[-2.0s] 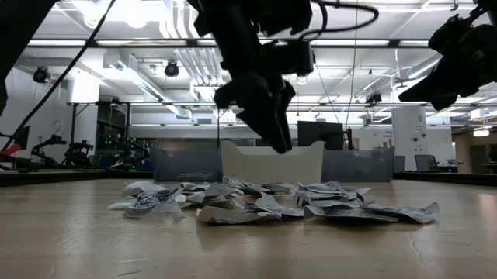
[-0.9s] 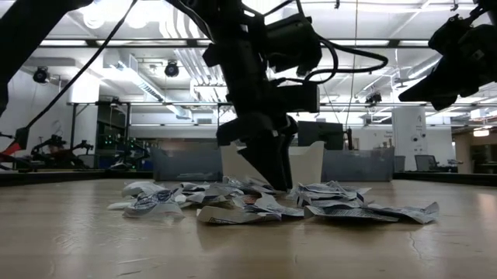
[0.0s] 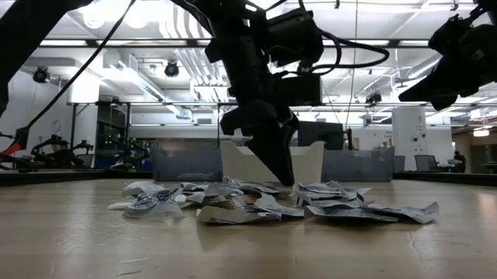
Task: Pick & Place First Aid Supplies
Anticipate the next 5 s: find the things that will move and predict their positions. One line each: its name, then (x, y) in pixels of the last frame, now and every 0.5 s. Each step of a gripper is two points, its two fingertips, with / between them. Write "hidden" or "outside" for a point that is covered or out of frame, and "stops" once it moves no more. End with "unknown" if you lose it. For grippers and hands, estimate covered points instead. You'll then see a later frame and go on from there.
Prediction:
small white bandage packet: (285, 188) (290, 159) (295, 98) (277, 127) hidden hidden hidden hidden hidden hidden hidden
robot's left gripper: (293, 181)/(292, 181) (296, 150)/(296, 150) (301, 95)/(301, 95) (284, 124)/(284, 124) (277, 153)/(277, 153) (277, 169)/(277, 169) (283, 152)/(288, 152) (286, 134)/(289, 130) (264, 162)/(267, 163) (274, 163)/(290, 159) (263, 183)/(281, 179)

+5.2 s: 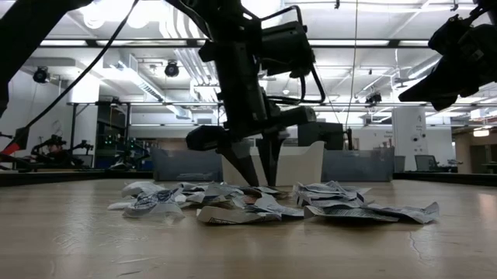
small white bandage packet: (248, 188) (265, 181) (306, 138) (319, 81) (285, 106) hidden hidden hidden hidden hidden hidden
robot's left gripper: (258, 188)/(275, 185) (276, 182)/(279, 182) (324, 125)/(324, 125) (320, 62)/(320, 62) (284, 104)/(284, 104) (276, 139)/(276, 139) (270, 163)/(270, 163) (272, 162)/(278, 161) (301, 116)/(309, 112) (277, 139)/(284, 136) (259, 171)/(268, 170)

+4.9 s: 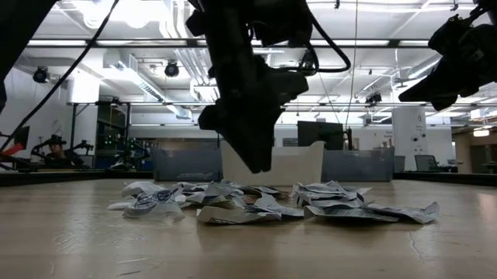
printed bandage packet: (259, 191) (259, 191) (263, 186) (279, 165) (298, 133) (317, 101) (283, 128) (261, 145) (255, 146) (250, 147) hidden
robot's left gripper: (261, 168)/(270, 167) (262, 180)/(271, 178) (253, 196)/(262, 196) (273, 185)/(273, 185) (347, 101)/(347, 101) (310, 99)/(310, 99) (277, 131)/(277, 131) (259, 155)/(259, 155) (257, 166)/(257, 166) (255, 164)/(261, 164) (299, 126)/(308, 120)

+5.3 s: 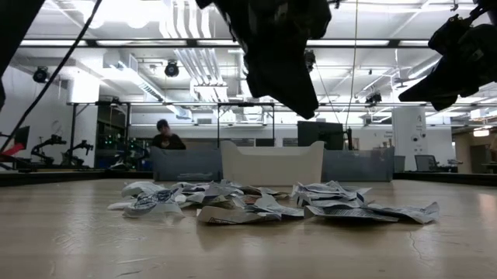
long printed white packet: (401, 212) (401, 212) (401, 212) (401, 212) (401, 212) (403, 213) (405, 213) (405, 213) (405, 213) (405, 213) (413, 215)
robot's left gripper: (313, 111)/(317, 105) (308, 143)/(313, 139) (301, 167)/(310, 163) (300, 168)/(312, 163) (299, 180)/(310, 176) (307, 187)/(308, 187) (325, 147)/(325, 147) (313, 146)/(314, 146) (341, 141)/(356, 129) (350, 162)/(369, 150) (347, 191)/(360, 186)

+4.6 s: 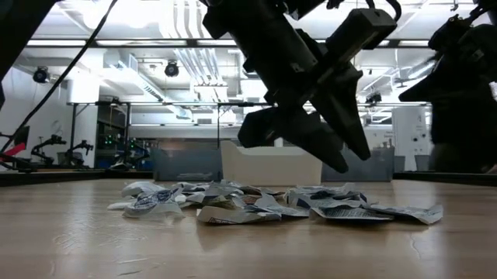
printed bandage packet: (318, 195) (331, 195) (372, 135) (339, 137) (306, 140) (273, 143) (270, 150) hidden hidden hidden hidden
long printed white packet: (405, 213) (415, 215) (421, 216) stops
robot's left gripper: (349, 162)/(368, 150) (348, 190)/(357, 187) (383, 115)/(383, 115) (387, 62)/(387, 62) (298, 109)/(298, 109) (278, 136)/(278, 136) (275, 146)/(275, 146) (276, 154)/(277, 154) (260, 134)/(266, 130) (238, 121)/(240, 112) (189, 152)/(185, 143)

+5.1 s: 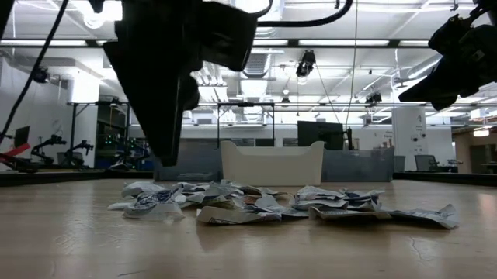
white packet with blue lettering: (153, 205) (153, 205) (153, 205) (155, 207) (157, 209) (157, 210) (159, 210) (156, 215) (156, 215) (170, 214) (179, 213)
curled off-white packet: (238, 215) (238, 215) (238, 215) (238, 215) (238, 215) (238, 215) (238, 215) (238, 215) (239, 215) (244, 214) (251, 213)
robot's left gripper: (177, 160)/(172, 152) (177, 175)/(176, 172) (174, 184)/(174, 182) (176, 192)/(176, 190) (180, 189)/(180, 189) (177, 190)/(177, 189) (174, 192)/(175, 189) (160, 238)/(160, 238) (166, 233)/(166, 233) (187, 213)/(188, 213) (183, 212)/(189, 209)

